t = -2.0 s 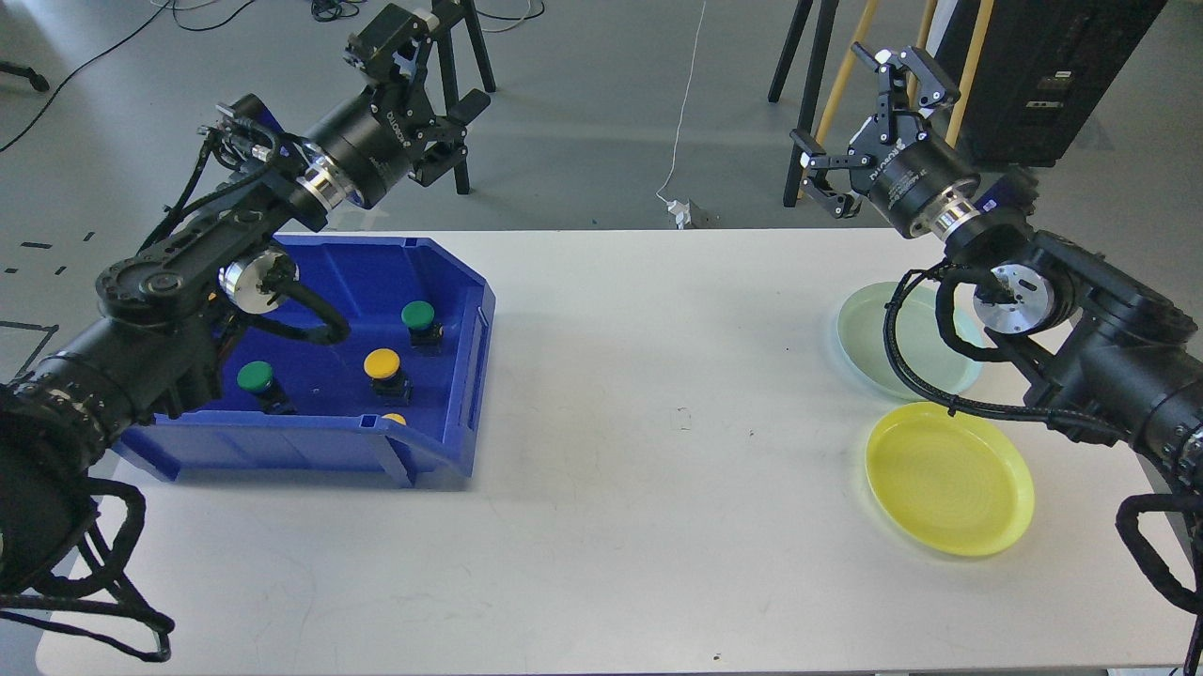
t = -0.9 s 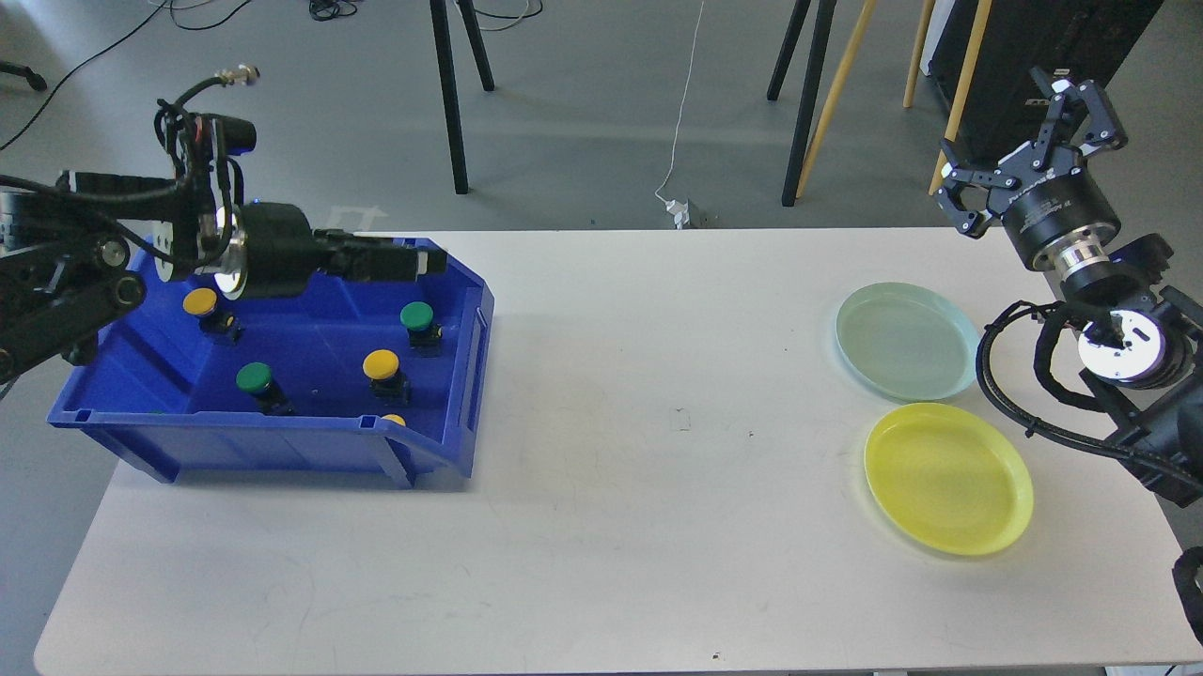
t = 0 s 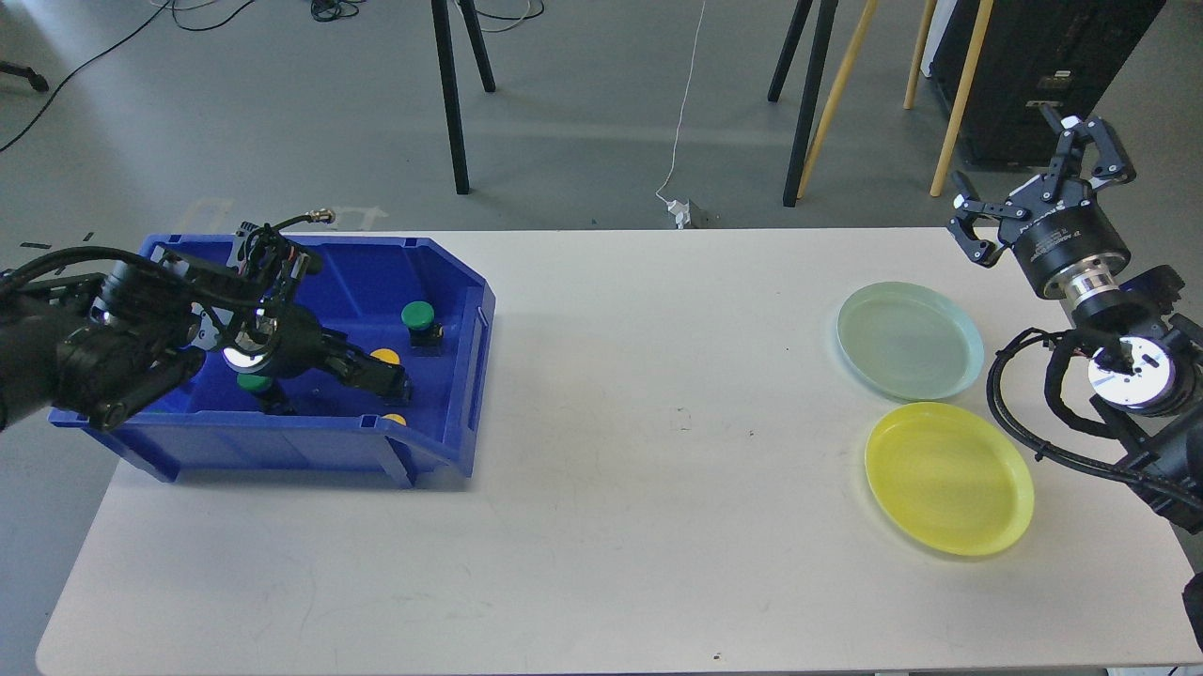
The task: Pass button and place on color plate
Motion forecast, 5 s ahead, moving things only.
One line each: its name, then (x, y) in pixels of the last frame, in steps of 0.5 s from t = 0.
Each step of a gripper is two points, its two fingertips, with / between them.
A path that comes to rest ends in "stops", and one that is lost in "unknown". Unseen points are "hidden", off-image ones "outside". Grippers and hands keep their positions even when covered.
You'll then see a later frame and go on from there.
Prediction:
yellow push button: (391, 374) (393, 374) (395, 370) (528, 222) (762, 197) (767, 197) (767, 195) (756, 185) (813, 216) (945, 395) (962, 471)
robot's left gripper: (383, 374)/(328, 345) (398, 376)/(363, 357) (384, 368)/(380, 366) (442, 249)/(438, 248) (736, 198)/(733, 201) (739, 194)/(736, 197) (738, 192)/(735, 196) (727, 180)/(721, 188) (706, 118)/(685, 177) (467, 145)/(421, 161) (270, 310)/(211, 262)
robot's right gripper: (1044, 109)/(961, 169) (1044, 123)/(962, 182) (1046, 133)/(965, 191) (1086, 135)/(995, 188) (1041, 164)/(962, 245) (879, 158)/(815, 239) (800, 161)/(755, 228) (769, 183)/(767, 188) (852, 187)/(851, 188) (987, 464)/(958, 474) (1075, 357)/(976, 380)

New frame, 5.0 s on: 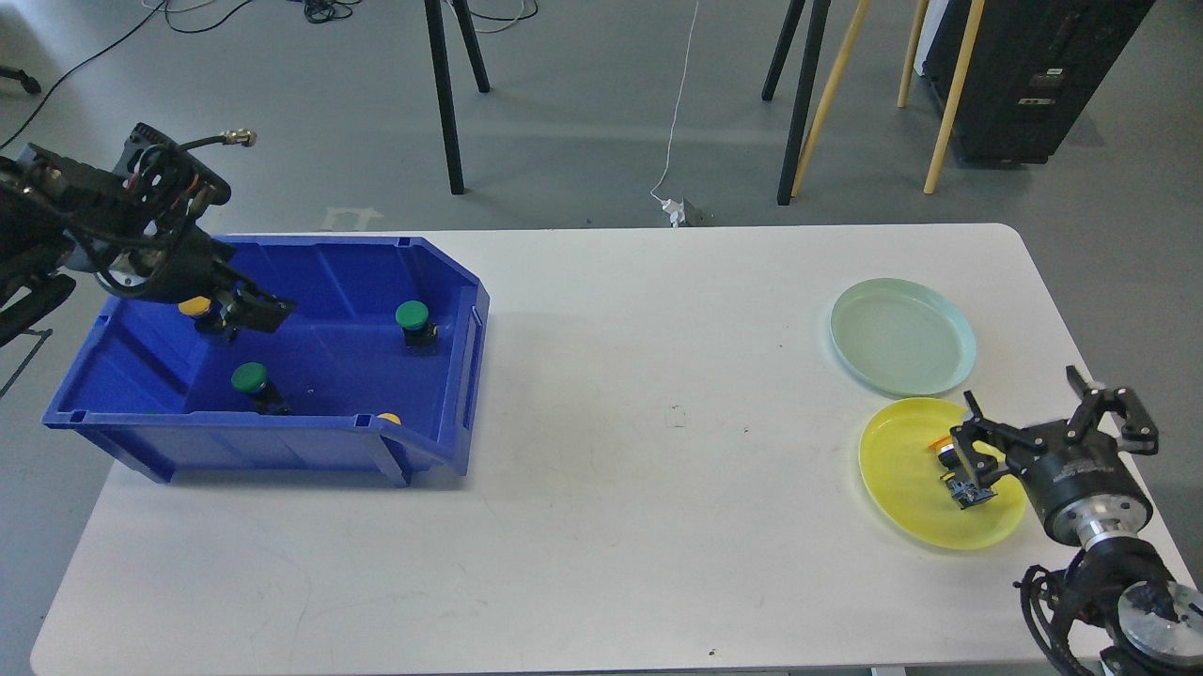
green push button: (263, 389) (263, 389) (263, 389) (266, 389) (273, 386) (475, 194) (728, 137) (783, 208) (788, 214) (790, 215) (802, 215)
robot's left gripper: (267, 312)/(208, 265) (276, 354)/(218, 314) (286, 386)/(229, 349) (274, 390)/(235, 365) (258, 380)/(254, 377) (448, 90)/(445, 91) (755, 181)/(751, 183) (759, 203)/(755, 204) (762, 202)/(757, 204) (761, 203)/(755, 205) (789, 196)/(740, 218)
robot's right gripper: (1082, 344)/(981, 367) (1167, 40)/(1044, 99) (1156, 62)/(1037, 120) (1152, 74)/(1034, 131) (1145, 90)/(1029, 145) (1131, 113)/(1034, 186) (1013, 214)/(938, 293) (882, 176)/(823, 260) (809, 179)/(760, 258) (770, 201)/(769, 201) (784, 200)/(784, 201)

